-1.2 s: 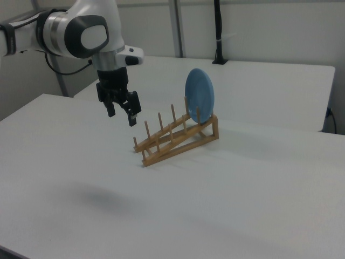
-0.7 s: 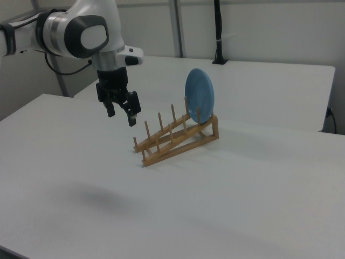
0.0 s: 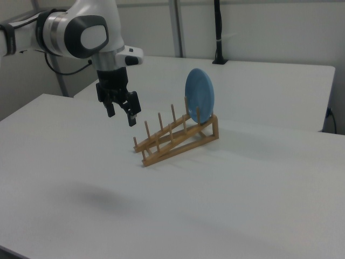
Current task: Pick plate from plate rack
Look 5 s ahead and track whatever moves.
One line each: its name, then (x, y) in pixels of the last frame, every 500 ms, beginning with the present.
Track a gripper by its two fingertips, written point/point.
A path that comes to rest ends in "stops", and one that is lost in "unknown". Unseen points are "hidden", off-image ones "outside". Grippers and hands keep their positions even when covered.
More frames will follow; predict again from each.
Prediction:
blue plate: (199, 96) (199, 96) (199, 96) (199, 96) (199, 96) (201, 93) (203, 88) (200, 67) (185, 53) (131, 107) (100, 150)
wooden plate rack: (178, 135) (178, 135) (178, 135) (178, 135) (178, 135) (179, 132) (180, 126) stops
black robot gripper: (112, 116)/(133, 125) (133, 103)/(153, 109) (155, 90)/(174, 92) (176, 84)/(194, 84) (197, 89)/(212, 88) (208, 90)/(219, 89) (210, 86)/(216, 86) (206, 71)/(210, 71) (191, 62)/(195, 63) (145, 112)/(148, 114) (119, 154)/(123, 157)

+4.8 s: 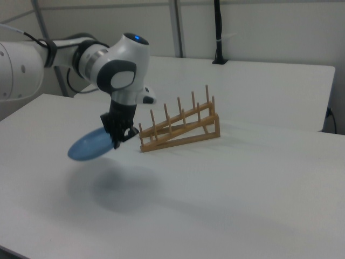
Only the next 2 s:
blue plate: (94, 144) (113, 165) (130, 183) stops
black robot gripper: (113, 146)/(116, 148) (132, 172)/(139, 175) (147, 190)/(158, 194) (130, 158)/(150, 162) (122, 140)/(145, 146)

